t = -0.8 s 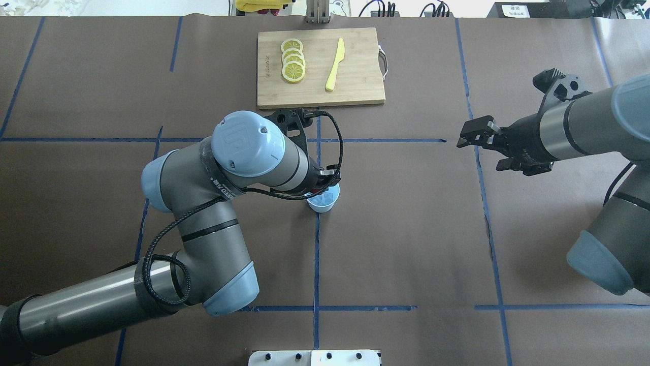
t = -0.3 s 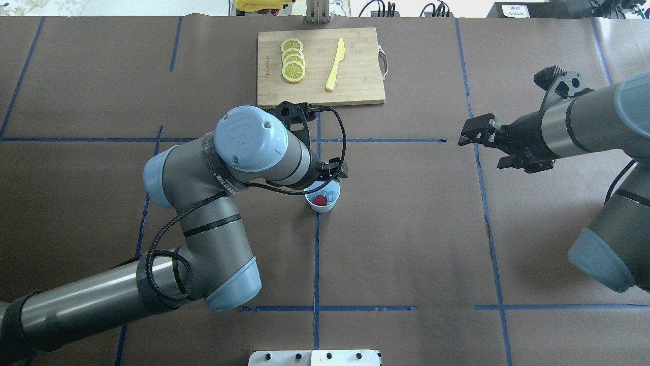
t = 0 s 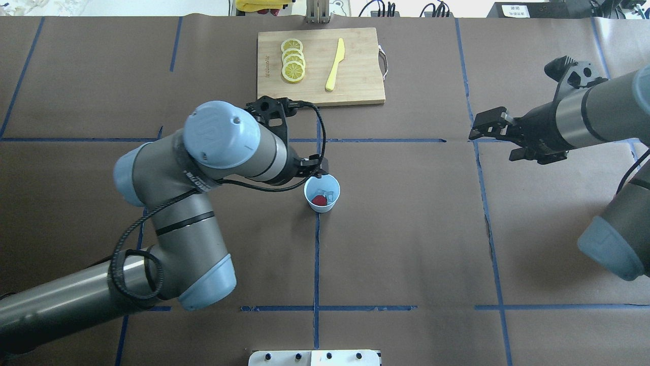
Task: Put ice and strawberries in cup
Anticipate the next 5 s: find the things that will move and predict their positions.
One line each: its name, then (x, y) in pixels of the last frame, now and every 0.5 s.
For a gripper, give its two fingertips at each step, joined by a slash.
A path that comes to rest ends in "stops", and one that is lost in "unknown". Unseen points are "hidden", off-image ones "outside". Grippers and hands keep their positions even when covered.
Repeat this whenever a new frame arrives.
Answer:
left gripper: (325, 171)/(325, 161) (158, 160)/(160, 150) outside outside outside outside outside outside outside outside outside
right gripper: (469, 138)/(473, 127) (568, 123)/(569, 114) outside outside outside outside outside outside outside outside outside

